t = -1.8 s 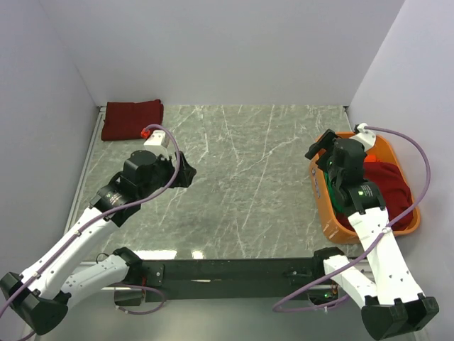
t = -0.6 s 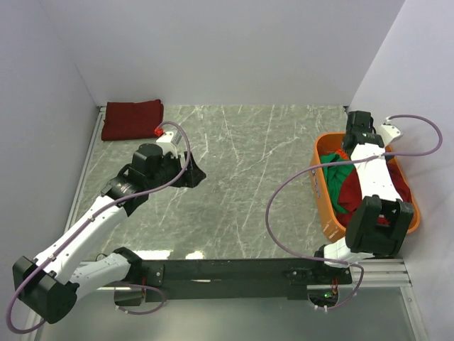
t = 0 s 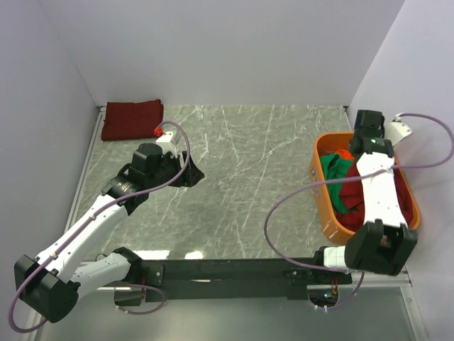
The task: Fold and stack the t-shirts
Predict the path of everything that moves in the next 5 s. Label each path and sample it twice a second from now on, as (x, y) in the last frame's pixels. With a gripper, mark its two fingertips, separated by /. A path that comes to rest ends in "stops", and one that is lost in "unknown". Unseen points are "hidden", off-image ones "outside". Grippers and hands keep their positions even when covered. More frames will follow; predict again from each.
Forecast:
red t-shirt: (375, 194) (350, 163) (318, 132) (262, 164) (261, 181) (261, 188) (261, 188) (259, 187) (240, 185) (231, 185) (226, 184)
robot's left gripper: (188, 173)/(203, 175) (184, 170)/(198, 171) (175, 165)/(190, 164) (173, 171)/(187, 167) (187, 183)/(200, 178) (211, 185)/(223, 183) (218, 183)/(223, 182) (219, 179)/(219, 179) (156, 172)/(156, 172) (136, 178)/(136, 178) (136, 178)/(136, 178)
robot's right gripper: (367, 157)/(367, 157) (379, 82)/(379, 82) (331, 44)/(331, 44) (241, 99)/(241, 99) (241, 151)/(258, 153) (266, 188)/(282, 192) (268, 192)/(283, 197) (267, 194)/(281, 198) (263, 198)/(278, 202) (268, 209)/(283, 214) (275, 227)/(288, 235)

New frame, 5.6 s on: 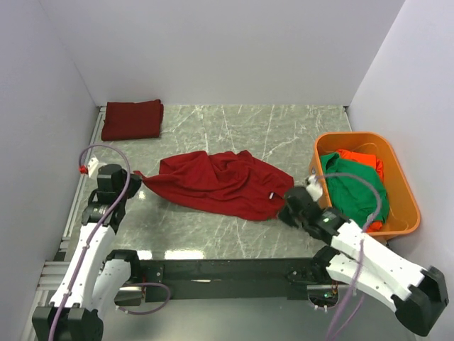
red t-shirt: (221, 184) (230, 167) (226, 161) (219, 157) (216, 150) (214, 142) (213, 150) (212, 154) (212, 155) (213, 158) (213, 158)
robot's left gripper: (138, 176)/(138, 176) (109, 138)/(109, 138) (86, 101)/(86, 101) (119, 44)/(119, 44) (82, 26)/(82, 26) (130, 166)/(130, 166) (129, 184)/(129, 183) (129, 184)/(130, 183) (130, 183)/(130, 183) (124, 191)/(124, 191) (123, 197)/(126, 188)
robot's right gripper: (276, 213)/(276, 213) (320, 139)/(320, 139) (340, 103)/(340, 103) (278, 36)/(278, 36) (291, 32)/(291, 32) (273, 172)/(273, 172) (263, 194)/(275, 200) (261, 215)/(271, 219) (263, 219)/(263, 219) (273, 232)/(273, 232) (280, 233)/(280, 233)

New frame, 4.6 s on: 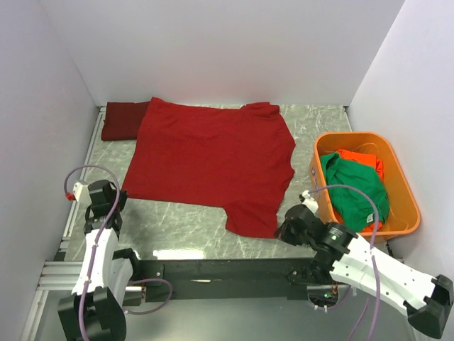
red t-shirt: (213, 158) (213, 158) (213, 158) (213, 158) (211, 160) (210, 164) (208, 168) (209, 171) (210, 166) (210, 162) (210, 159)
robot's left gripper: (122, 192)/(122, 192) (124, 198)/(127, 190) (123, 200)/(126, 191) (125, 189)/(125, 188) (118, 190)/(118, 190) (111, 195)/(111, 195) (109, 199)/(109, 199) (111, 199)/(111, 199) (124, 184)/(124, 184) (127, 171)/(127, 171) (125, 166)/(125, 166)
robot's right gripper: (276, 234)/(276, 234) (280, 230)/(280, 230) (277, 224)/(277, 224) (276, 217)/(276, 217) (278, 218)/(278, 218) (285, 223)/(285, 223) (289, 224)/(289, 224) (287, 222)/(287, 222) (274, 184)/(274, 184) (275, 164)/(275, 164) (277, 159)/(277, 159)

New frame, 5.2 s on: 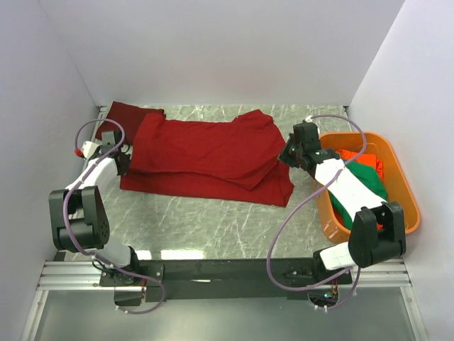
robot's left gripper: (124, 166)/(124, 166) (128, 165)/(128, 165) (122, 167)/(127, 155) (129, 187)/(134, 174) (132, 187)/(137, 174) (133, 186)/(138, 173) (133, 185)/(138, 173) (133, 185)/(138, 172) (132, 187)/(137, 174) (124, 195)/(128, 183) (123, 187)/(125, 181)
robot's right gripper: (278, 157)/(278, 157) (279, 157)/(279, 157) (272, 154)/(280, 158) (262, 171)/(270, 175) (248, 180)/(255, 183) (247, 183)/(248, 184) (238, 160)/(238, 160) (228, 154)/(236, 157) (245, 160)/(254, 163) (265, 186)/(274, 189) (272, 191)/(281, 195)

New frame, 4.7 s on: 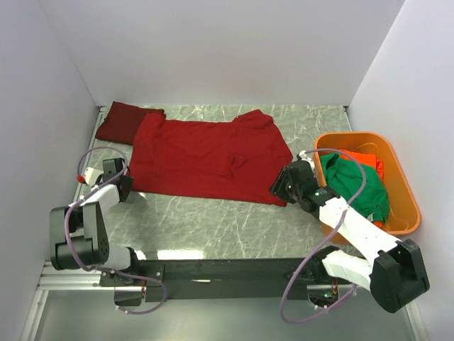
red t-shirt: (211, 158) (211, 158) (209, 159) (209, 160) (209, 162) (210, 170) (212, 181) (214, 193) stops
robot's left gripper: (123, 194)/(127, 184) (124, 183)/(124, 183) (116, 183)/(116, 183) (118, 185)/(118, 185) (119, 189)/(119, 189) (112, 200)/(112, 200) (114, 212)/(114, 212) (105, 213)/(107, 195) (119, 161)/(125, 147) (145, 127)/(155, 120) (153, 129)/(163, 124)
robot's right gripper: (270, 189)/(278, 193) (273, 192)/(283, 197) (275, 199)/(284, 203) (274, 206)/(282, 210) (283, 201)/(283, 201) (294, 211)/(294, 211) (299, 221)/(299, 221) (296, 213)/(310, 223) (270, 170)/(286, 177) (256, 156)/(272, 161) (251, 158)/(267, 163)

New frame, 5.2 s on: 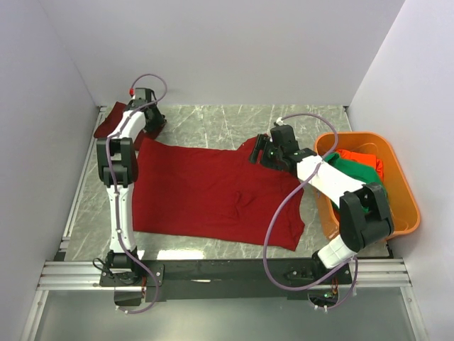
folded dark red t-shirt: (130, 126) (118, 124) stops
robot's left gripper: (152, 130)/(161, 126) (141, 126)/(151, 120) (145, 119)/(154, 111) (136, 108)/(145, 101) (152, 131)/(158, 128) (146, 141)/(151, 139) (145, 144)/(150, 141) (149, 143)/(150, 143) (148, 145)/(148, 145) (149, 134)/(149, 134) (149, 134)/(149, 134)
robot's right gripper: (249, 159)/(265, 164) (246, 158)/(262, 162) (245, 160)/(260, 164) (244, 152)/(259, 157) (243, 151)/(258, 156) (245, 153)/(259, 157) (244, 153)/(259, 158) (244, 153)/(258, 158) (248, 150)/(263, 156) (263, 137)/(278, 143) (266, 131)/(279, 137)

